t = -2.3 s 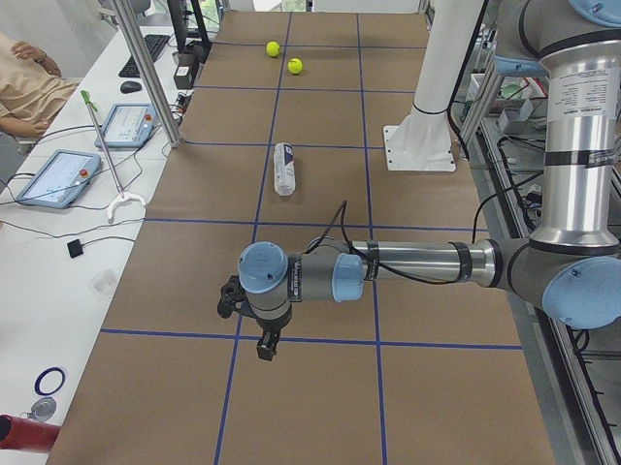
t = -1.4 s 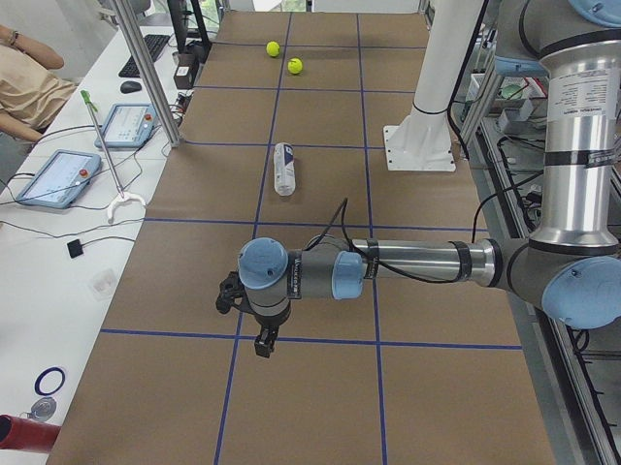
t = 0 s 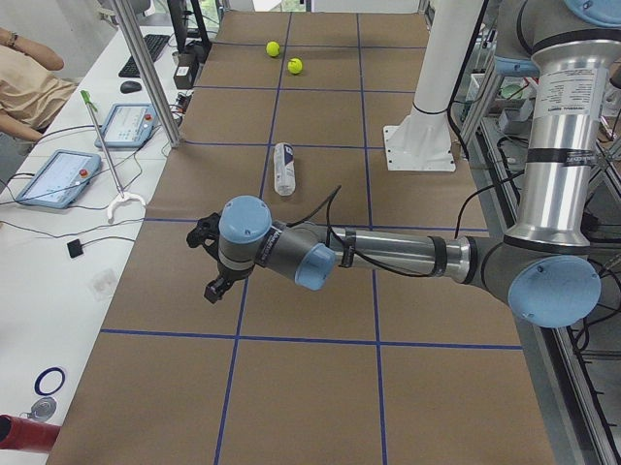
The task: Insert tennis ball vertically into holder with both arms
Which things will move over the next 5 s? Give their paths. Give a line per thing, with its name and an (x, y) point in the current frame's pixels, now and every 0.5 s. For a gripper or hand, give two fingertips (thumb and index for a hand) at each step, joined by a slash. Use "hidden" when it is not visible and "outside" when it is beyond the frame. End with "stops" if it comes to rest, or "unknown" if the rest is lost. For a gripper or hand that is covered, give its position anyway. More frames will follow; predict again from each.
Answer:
robot's left gripper: (218, 295)/(244, 270) (196, 241)/(224, 223) (205, 177)/(233, 168) (232, 133)/(258, 128) (256, 126)/(280, 126) (269, 129)/(291, 130) (270, 140)/(292, 141) (270, 148)/(292, 149) (275, 151)/(297, 153) stops

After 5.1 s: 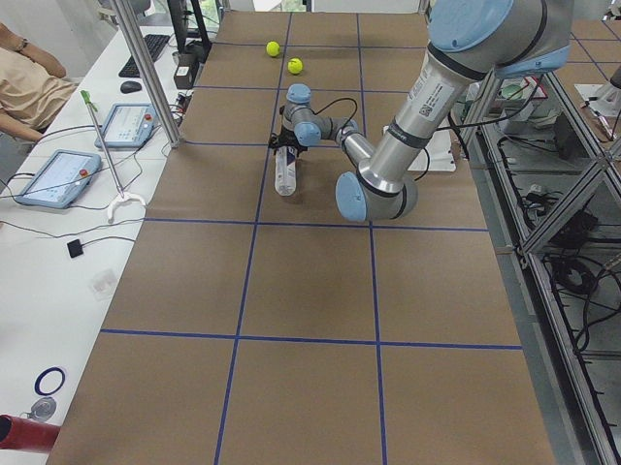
clear tennis ball can: (285, 169) (285, 163) (284, 157) (286, 136) (288, 109) (290, 87) (288, 92) (287, 98) (285, 108) (283, 118) (284, 121)
robot's left gripper: (275, 154)/(296, 156) (276, 154)/(295, 156) (276, 147)/(293, 149) (274, 116)/(291, 119) (277, 80)/(294, 81) (280, 58)/(299, 56) (277, 59)/(295, 56) (277, 78)/(295, 74) (270, 94)/(287, 88) (271, 98)/(287, 93) (277, 100)/(293, 95)

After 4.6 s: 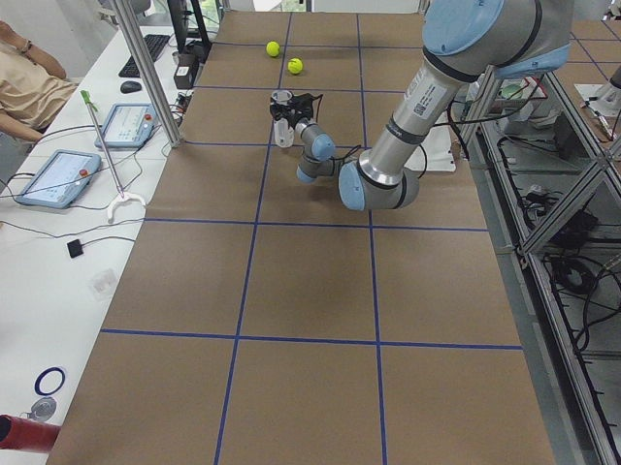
hand on the right: outside outside outside (21, 17)/(16, 9) (20, 16)/(15, 7) (19, 15)/(13, 6) (16, 13)/(10, 5) stops
robot's left gripper: (272, 99)/(288, 94) (277, 100)/(293, 95) (277, 100)/(293, 95) (274, 103)/(294, 97) (271, 105)/(291, 99) (268, 111)/(289, 105) (270, 110)/(290, 105) (272, 107)/(292, 102) stops
robot's right gripper: (303, 4)/outside (303, 4)/outside (303, 4)/outside (303, 4)/outside (303, 4)/outside (303, 4)/outside (303, 4)/outside (303, 5)/outside (299, 4)/outside (291, 15)/(294, 8) (289, 39)/(292, 32)

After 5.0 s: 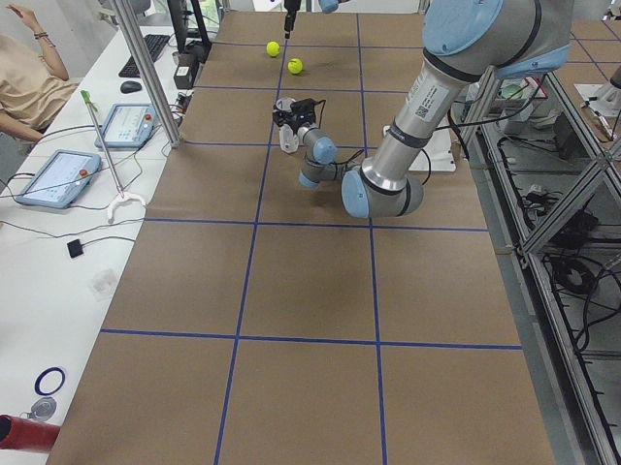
yellow tennis ball: (295, 66) (295, 66) (295, 66) (295, 66) (292, 64) (287, 60) (281, 55) (279, 57) (279, 67) (281, 75) (285, 81)
robot's right gripper: (288, 39)/(292, 31) (290, 54)/(292, 45) (293, 64)/(294, 55) (296, 68)/(296, 58) (296, 70)/(297, 60) (296, 70)/(296, 63) (287, 61)/(289, 56) (275, 58)/(280, 54) (275, 67)/(283, 62) (276, 79)/(285, 74) (281, 87)/(289, 81)

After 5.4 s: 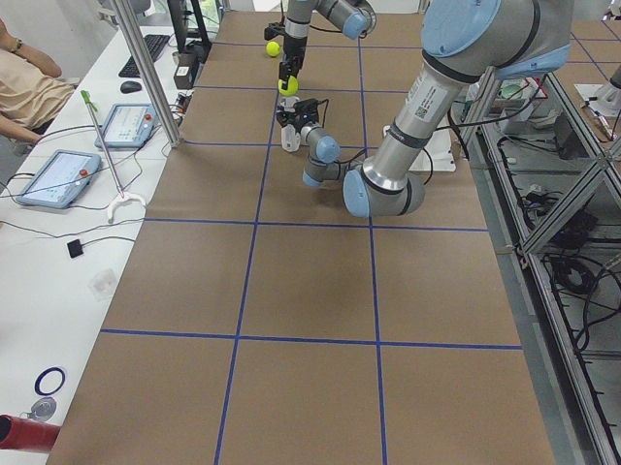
yellow tennis ball: (288, 86) (290, 114) (292, 142) stops
robot's right gripper: (285, 90)/(292, 83) (286, 92)/(294, 85) (286, 91)/(296, 82) (281, 86)/(290, 76) (264, 61)/(270, 50) (260, 35)/(262, 24) (259, 34)/(259, 25) (268, 39)/(267, 29) (273, 44)/(272, 34) (274, 47)/(273, 38) (275, 52)/(275, 42)

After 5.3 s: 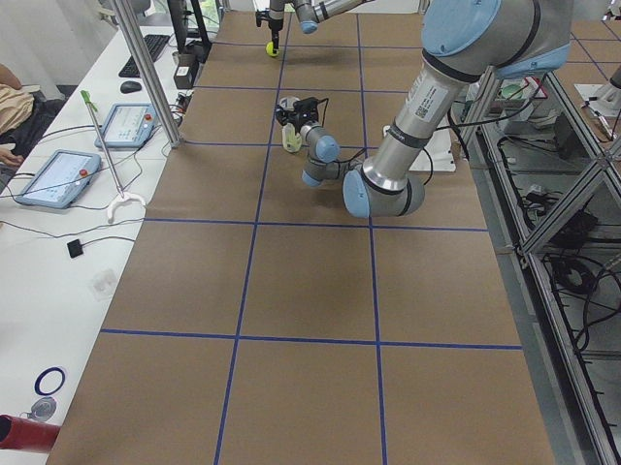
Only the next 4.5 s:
yellow tennis ball: (273, 48) (268, 47) (263, 46) (265, 50) (269, 55) (275, 61) (284, 67) (291, 73) (292, 80) (292, 85)
robot's right gripper: (276, 54)/(275, 43) (276, 54)/(275, 46) (267, 52)/(267, 45) (260, 47)/(263, 43) (263, 52)/(269, 54) (276, 62)/(282, 67) (283, 67)/(288, 73) (290, 74)/(296, 76) (292, 82)/(299, 82) (290, 88)/(297, 87)

